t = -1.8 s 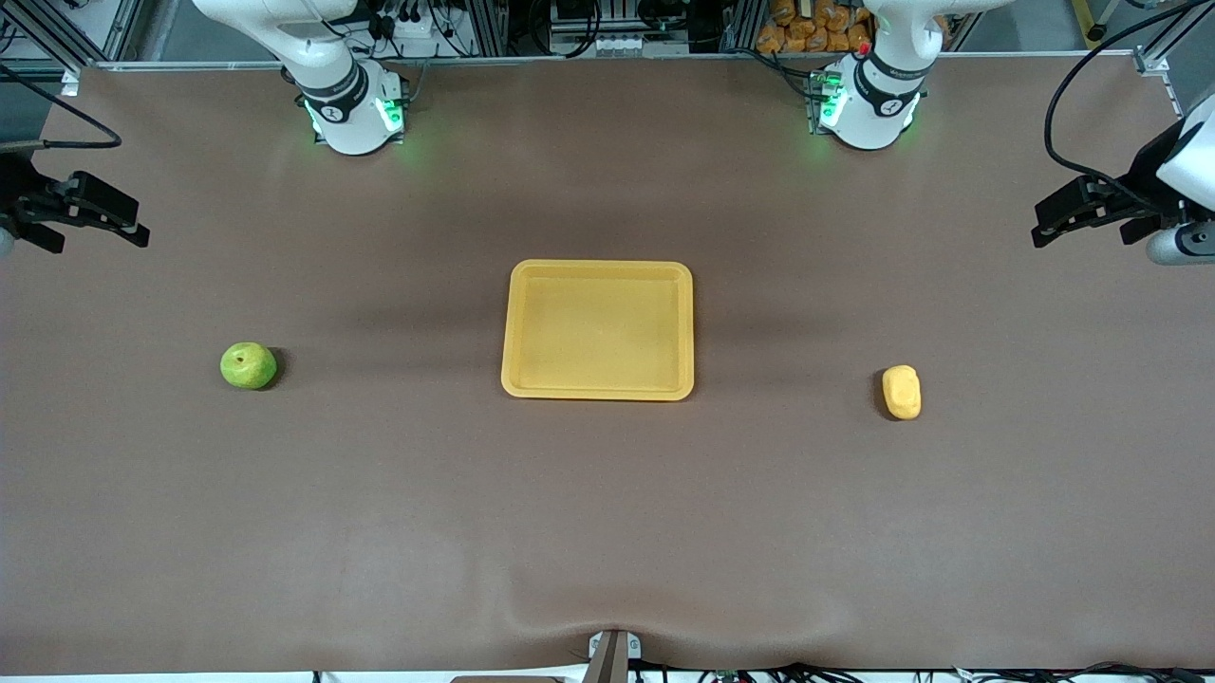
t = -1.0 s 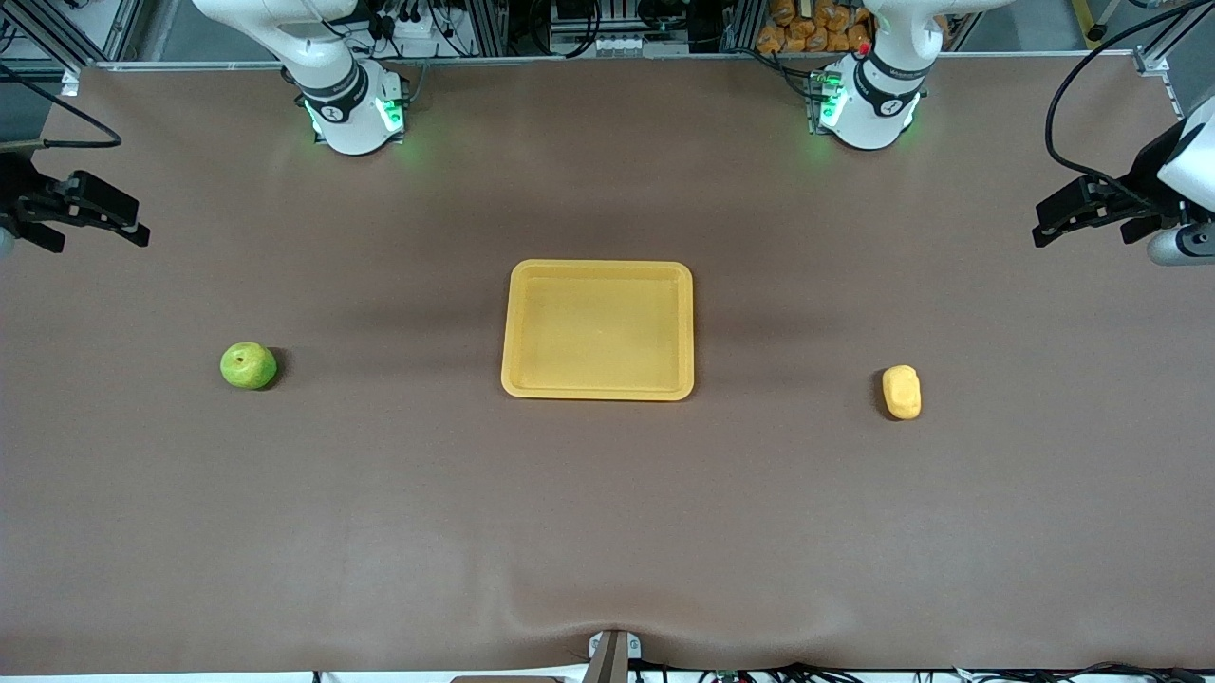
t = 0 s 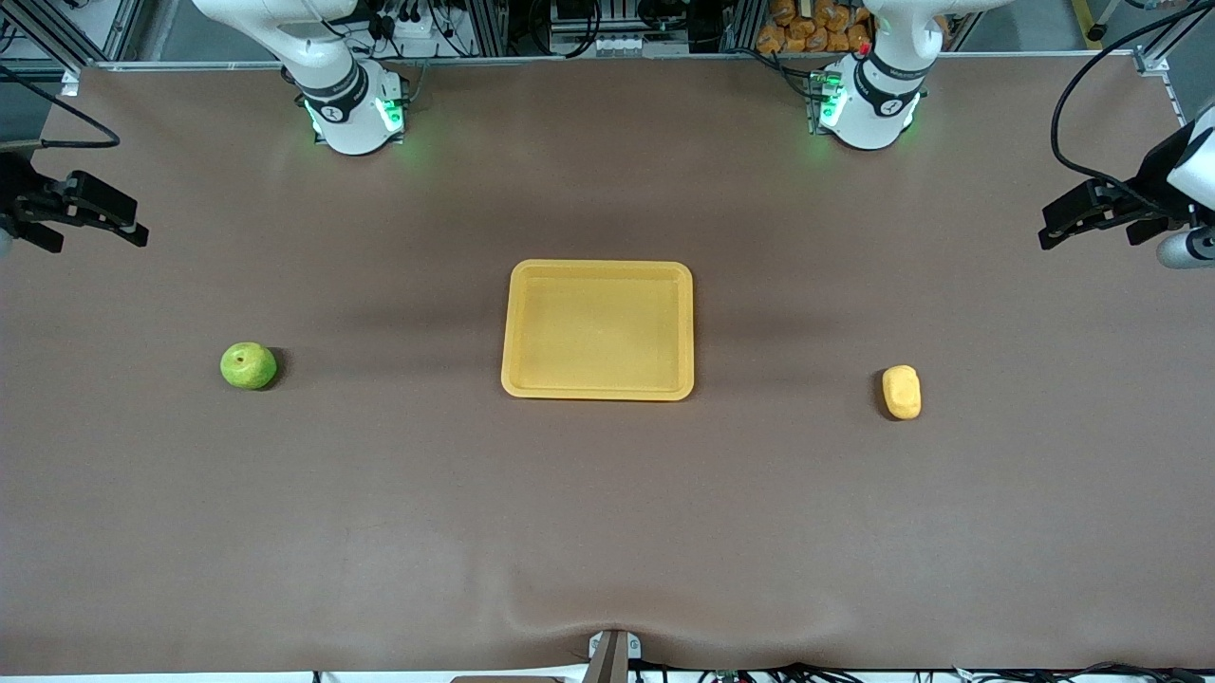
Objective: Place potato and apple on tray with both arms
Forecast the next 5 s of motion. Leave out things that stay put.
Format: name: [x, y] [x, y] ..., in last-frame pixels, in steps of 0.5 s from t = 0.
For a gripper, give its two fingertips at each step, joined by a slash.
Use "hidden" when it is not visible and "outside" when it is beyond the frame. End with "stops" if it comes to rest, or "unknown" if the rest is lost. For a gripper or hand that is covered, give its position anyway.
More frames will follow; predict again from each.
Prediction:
yellow potato: [902, 391] [902, 391] [902, 391] [902, 391] [902, 391] [902, 391] [902, 391] [895, 389] [881, 385] [866, 382] [858, 379]
robot's left gripper: [1050, 246]/[1131, 240] [1050, 254]/[1130, 248] [1031, 296]/[1104, 289] [976, 338]/[1041, 334] [947, 356]/[1006, 352] [913, 376]/[965, 372] [897, 386]/[946, 382] [884, 394]/[931, 390] [888, 397]/[916, 395] [875, 396]/[904, 395] [814, 374]/[845, 376]
robot's right gripper: [66, 246]/[144, 240] [68, 248]/[147, 242] [73, 253]/[151, 247] [87, 266]/[161, 261] [96, 274]/[169, 269] [112, 285]/[181, 281] [139, 313]/[204, 310] [149, 333]/[211, 333] [164, 348]/[223, 349] [175, 360]/[231, 362] [196, 362]/[248, 364]

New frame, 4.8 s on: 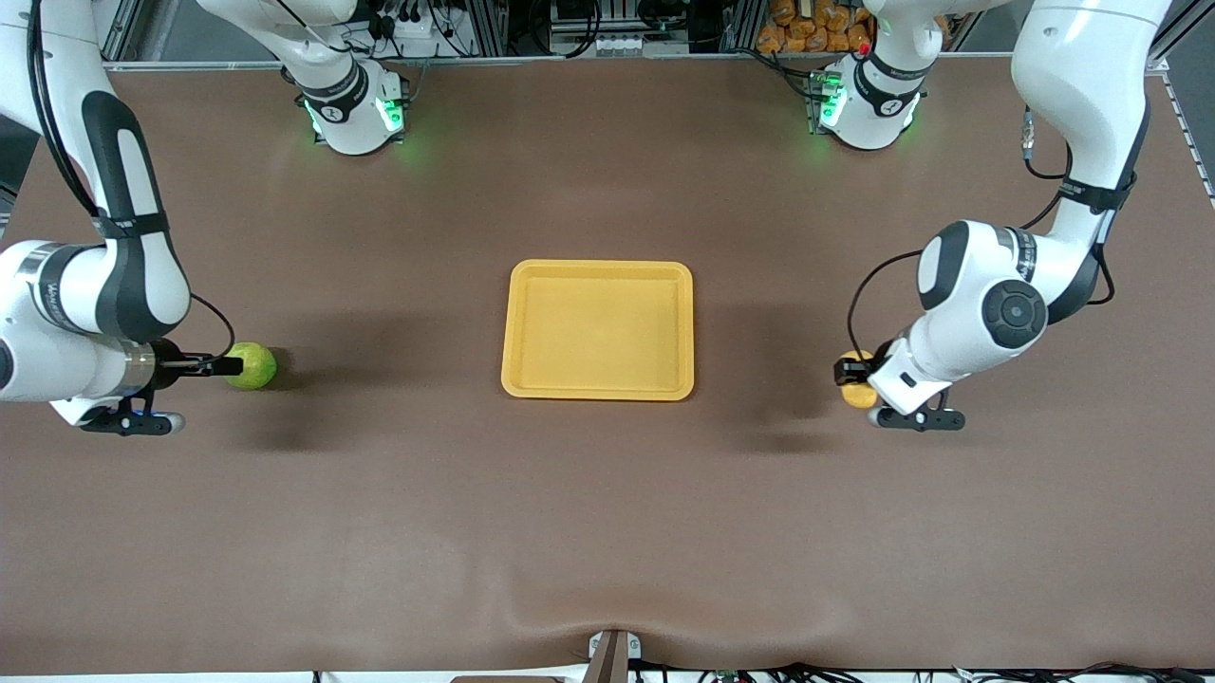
green apple: [247, 364] [247, 364] [247, 364] [247, 364] [243, 363] [234, 359] [254, 351] [294, 341] [344, 332] [393, 323] [440, 316]
yellow potato: [858, 379] hidden hidden hidden [664, 331] stops
robot's left gripper: [842, 384]/[872, 384] [769, 360]/[801, 361] [690, 332]/[722, 332] [654, 318]/[684, 318] [647, 329]/[677, 330] [648, 332]/[678, 334] [645, 336]/[694, 338] [655, 347]/[707, 346] [693, 341]/[755, 334] [824, 316]/[895, 308] [879, 293]/[954, 278]
robot's right gripper: [185, 363]/[238, 366] [207, 363]/[258, 363] [207, 364]/[257, 363] [213, 361]/[262, 360] [223, 356]/[264, 355] [208, 354]/[251, 353] [225, 347]/[269, 343] [270, 337]/[317, 333] [316, 328]/[363, 328] [372, 314]/[420, 318] [421, 303]/[468, 311]

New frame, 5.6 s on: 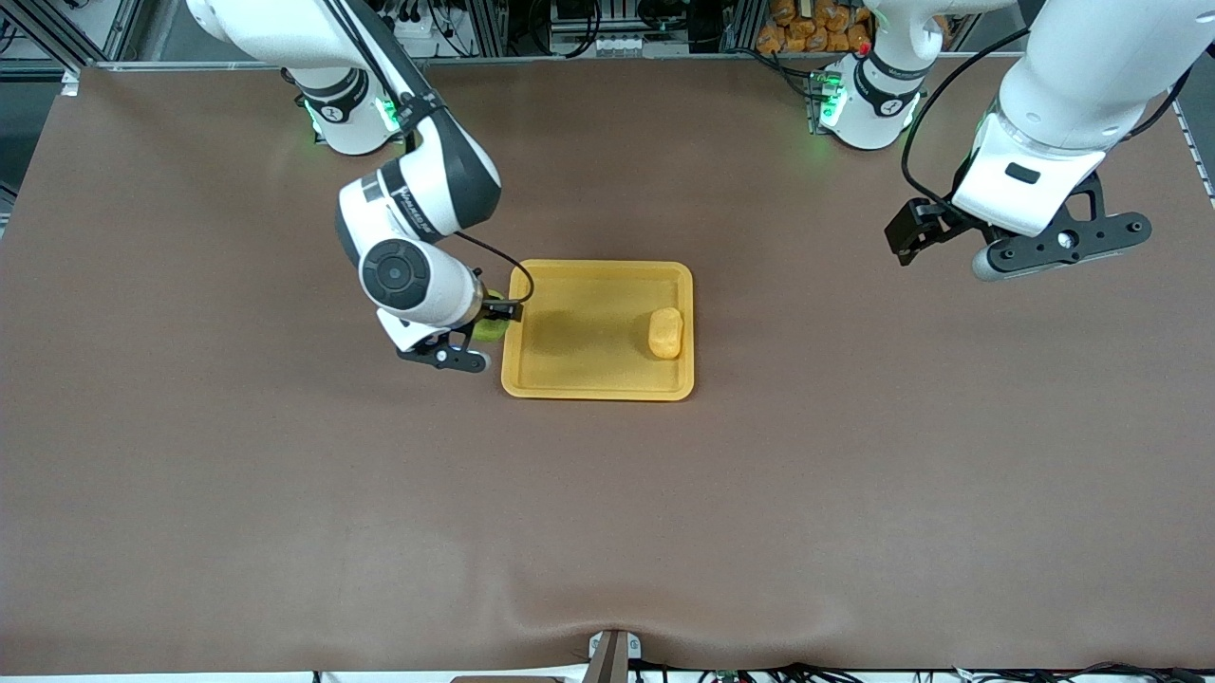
green apple: [486, 317] [509, 318] [531, 318] stops
robot's left gripper: [913, 262]/[992, 243] [939, 265]/[1017, 243] [997, 237]/[1083, 220] [1062, 220]/[1139, 202] [1061, 218]/[1138, 204] [1054, 224]/[1131, 210] [1052, 218]/[1129, 204] [1039, 207]/[1117, 195] [1031, 207]/[1109, 196] stops
robot's right gripper: [462, 305]/[508, 313] [503, 307]/[546, 317] [533, 302]/[574, 312] [530, 304]/[570, 316] [524, 307]/[564, 319] [525, 311]/[572, 330] [503, 312]/[554, 334] [429, 323]/[486, 346] [335, 322]/[398, 342] [206, 311]/[278, 322] [72, 259]/[151, 260]

